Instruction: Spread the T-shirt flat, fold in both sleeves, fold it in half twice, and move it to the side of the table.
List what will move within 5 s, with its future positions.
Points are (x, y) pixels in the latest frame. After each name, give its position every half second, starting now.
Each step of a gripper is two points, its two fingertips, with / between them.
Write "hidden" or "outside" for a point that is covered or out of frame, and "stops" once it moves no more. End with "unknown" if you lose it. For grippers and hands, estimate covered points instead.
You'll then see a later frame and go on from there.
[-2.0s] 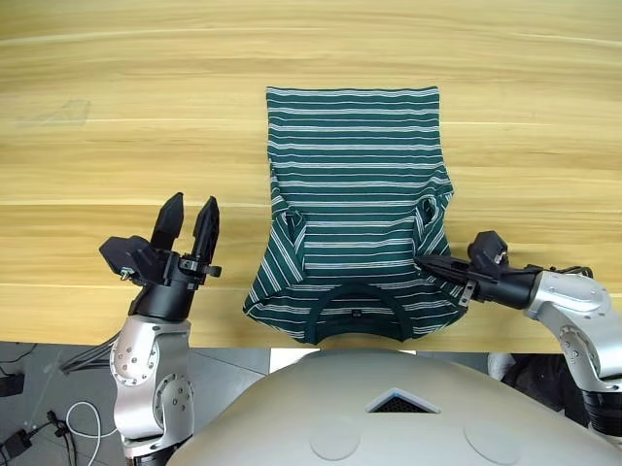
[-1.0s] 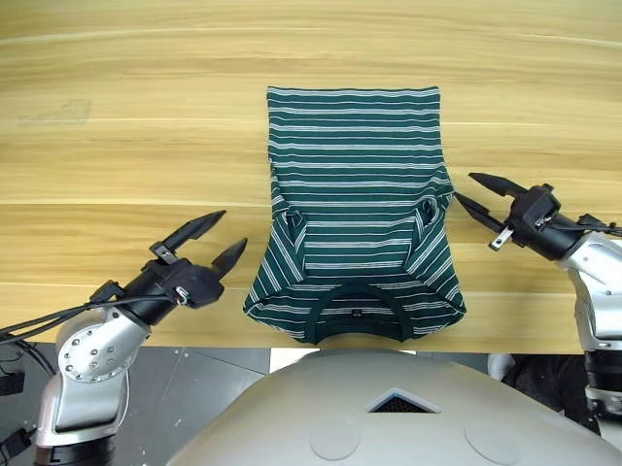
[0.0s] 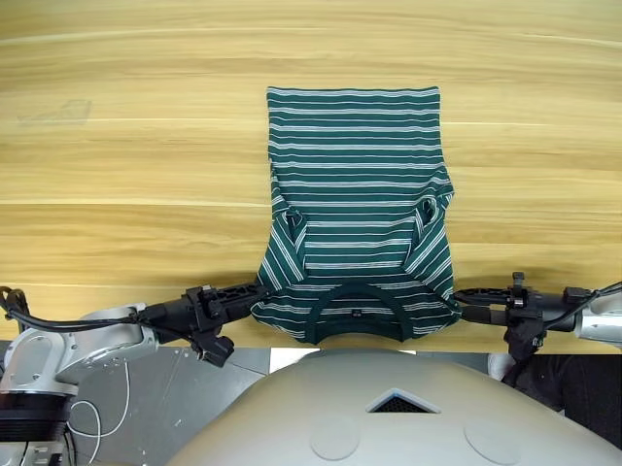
green striped T-shirt: (356, 216) (356, 216) (356, 216) (356, 216) (356, 216) (357, 215) (358, 214) (347, 196) (342, 192) (335, 230) (331, 250)
left gripper: (269, 287)/(262, 302) (277, 287)/(268, 300) (275, 295)/(269, 302) (273, 300)/(269, 304) (274, 299)/(271, 303) (277, 296)/(273, 301) (279, 294)/(275, 299) (248, 254)/(245, 260) (232, 243)/(229, 250) (229, 290)/(225, 299) (232, 316)/(230, 325)
right gripper: (452, 294)/(451, 312) (447, 298)/(446, 310) (450, 282)/(449, 303) (451, 268)/(450, 303) (447, 268)/(448, 311) (442, 281)/(446, 311) (437, 292)/(439, 303) (436, 258)/(437, 266) (453, 205)/(453, 215) (467, 227)/(467, 239) (469, 251)/(469, 262)

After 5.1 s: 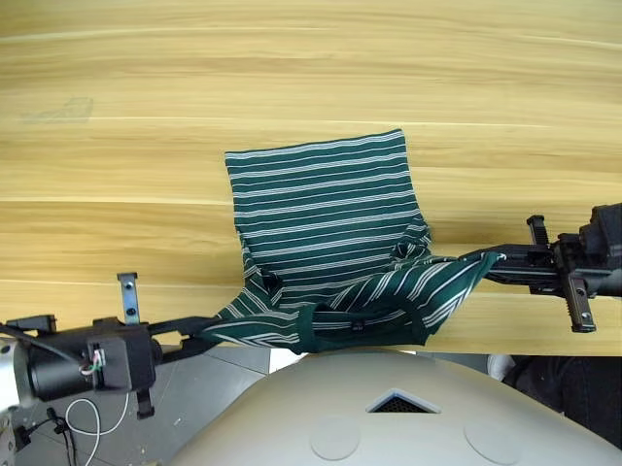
green striped T-shirt: (330, 252) (325, 203) (323, 195) (323, 190) (322, 190) (321, 190) (336, 189) (342, 223) (342, 231) (345, 228) (360, 214)
left gripper: (233, 320)/(231, 329) (245, 167)/(244, 174) (236, 165)/(237, 173) (221, 142)/(233, 150) (147, 78)/(190, 82) (73, 13)/(147, 14) (96, 0)/(175, 0) (135, 0)/(206, 8) (163, 0)/(228, 17) (180, 0)/(246, 14) (209, 17)/(274, 29)
right gripper: (468, 255)/(468, 267) (396, 132)/(394, 143) (396, 143)/(393, 150) (400, 129)/(394, 139) (406, 102)/(389, 130) (412, 75)/(385, 120) (431, 96)/(407, 144) (432, 184)/(419, 228) (401, 173)/(391, 219) (329, 115)/(314, 162) (373, 111)/(353, 155)

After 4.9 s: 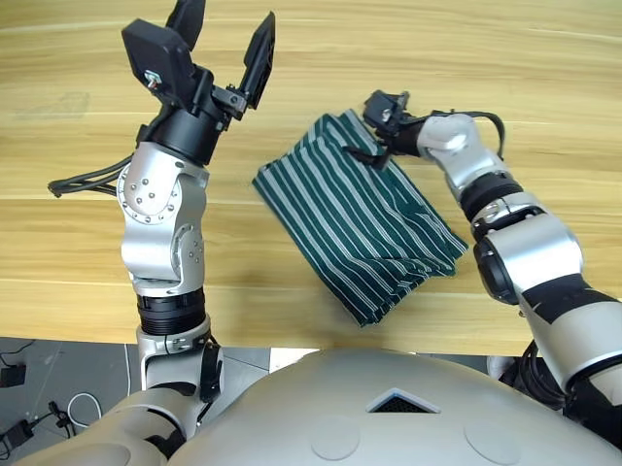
green striped T-shirt: (357, 216) (374, 209) (391, 202) (405, 196) (404, 198) (403, 198) (403, 198) (390, 197) (364, 192) (351, 203) (349, 209)
left gripper: (201, 0)/(272, 12) (242, 84)/(283, 100) (283, 168)/(294, 188) (323, 235)/(310, 258) (348, 245)/(335, 267) (355, 244)/(344, 264) (353, 244)/(347, 255) (335, 253)/(331, 258) (307, 258)/(304, 263) (298, 256)/(296, 263) (295, 244)/(294, 252)
right gripper: (364, 104)/(343, 148) (408, 141)/(393, 184) (451, 179)/(444, 220) (482, 212)/(480, 252) (460, 235)/(461, 272) (446, 256)/(450, 284) (442, 271)/(445, 283) (436, 270)/(437, 276) (416, 250)/(417, 258) (415, 243)/(415, 251) (416, 223)/(415, 230)

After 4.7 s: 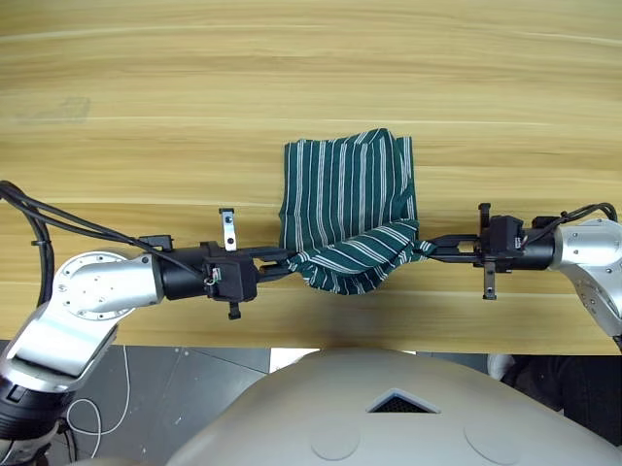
green striped T-shirt: (350, 211) (349, 207) (349, 204) (348, 201) (345, 191) (338, 191) (336, 190) (343, 186) (508, 149) (573, 167) (595, 174)
left gripper: (298, 253)/(297, 262) (293, 237)/(293, 246) (287, 221)/(288, 230) (281, 205)/(283, 214) (275, 178)/(281, 186) (253, 154)/(277, 180) (196, 102)/(257, 127) (142, 53)/(221, 67) (155, 75)/(233, 92) (182, 104)/(255, 122) (199, 110)/(270, 130)
right gripper: (420, 244)/(420, 251) (413, 209)/(412, 216) (406, 174)/(404, 181) (398, 139)/(396, 146) (393, 131)/(386, 140) (406, 104)/(382, 131) (352, 98)/(326, 147) (320, 132)/(311, 177) (530, 111)/(502, 129) (600, 142)/(572, 157) (620, 118)/(605, 157)

